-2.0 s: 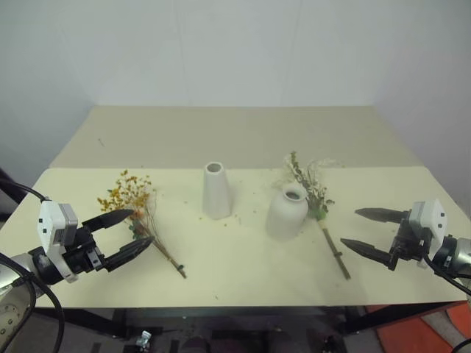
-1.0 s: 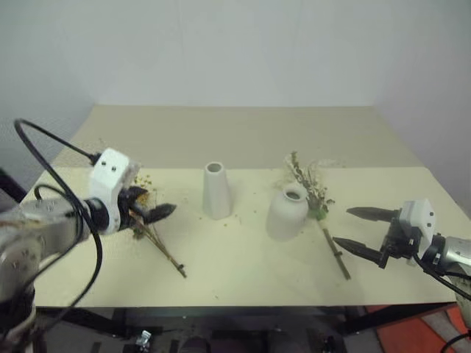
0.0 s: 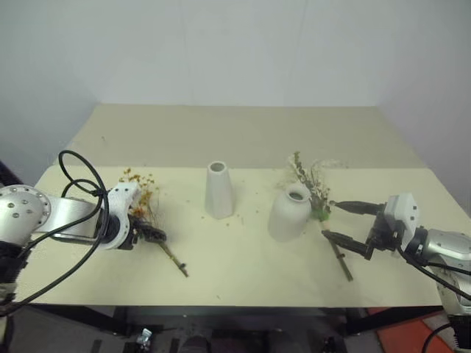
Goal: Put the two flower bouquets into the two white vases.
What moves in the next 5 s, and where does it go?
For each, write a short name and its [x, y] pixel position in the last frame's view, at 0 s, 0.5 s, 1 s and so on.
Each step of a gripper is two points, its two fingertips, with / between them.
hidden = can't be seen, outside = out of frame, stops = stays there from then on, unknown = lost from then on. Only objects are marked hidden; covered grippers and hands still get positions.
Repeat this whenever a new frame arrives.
yellow flower bouquet: [141, 216] [153, 211] [155, 211] [136, 167] [157, 78] [200, 50] [235, 49] [231, 43] [227, 63] [226, 88] [227, 121]
left gripper: [153, 227]/[166, 238] [162, 219]/[169, 232] [159, 222]/[163, 229] [136, 179]/[140, 183] [157, 108]/[161, 111] [199, 82]/[202, 86] [231, 77]/[233, 80] [226, 72]/[228, 75] [220, 96]/[222, 99] [217, 120]/[219, 123] [210, 131]/[226, 141]
right gripper: [333, 204]/[321, 232] [329, 208]/[315, 235] [327, 211]/[312, 237] [327, 206]/[310, 232] [347, 176]/[332, 204] [348, 163]/[336, 191] [339, 162]/[330, 192] [336, 163]/[326, 193] [336, 164]/[327, 194] stops

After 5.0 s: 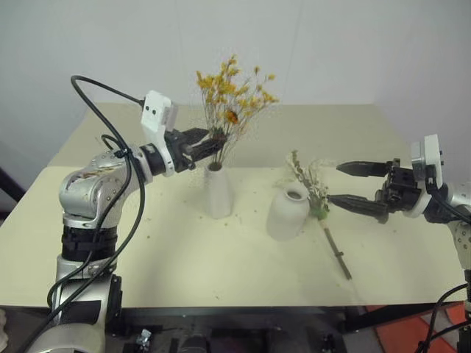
yellow flower bouquet: [227, 121] [222, 143] [222, 143] [220, 142] stops
pink rose and white bouquet: [316, 206] [316, 206] [316, 206] [316, 200] [316, 193] [369, 101] [387, 46] [361, 64] [335, 90] [325, 112] [315, 135]
left gripper: [210, 131]/[226, 141] [184, 157]/[206, 176] [222, 157]/[235, 191] [231, 160]/[242, 192] [234, 160]/[244, 193] [233, 163]/[241, 192] [233, 163]/[240, 195] [234, 169]/[239, 203] [235, 174]/[238, 209] stops
right gripper: [336, 168]/[326, 197] [344, 171]/[330, 196] [321, 213]/[316, 218] [323, 214]/[319, 219] [325, 215]/[322, 220] [339, 146]/[336, 149] [339, 92]/[335, 94] [316, 122]/[313, 124] [297, 152]/[293, 155] [302, 163]/[291, 174] [307, 173]/[289, 192]

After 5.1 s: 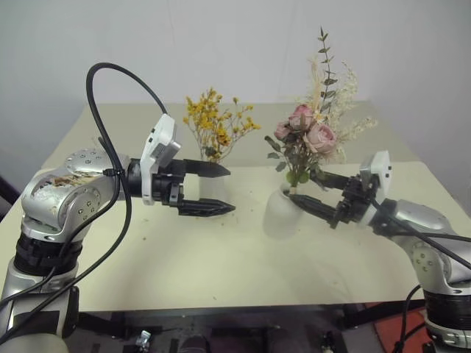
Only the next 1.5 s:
left gripper: [231, 174]/[236, 208] [203, 185]/[212, 217] [172, 200]/[186, 228] [162, 205]/[178, 232]
right gripper: [308, 175]/[288, 196] [329, 185]/[311, 207] [347, 194]/[328, 216] [354, 197]/[335, 220]

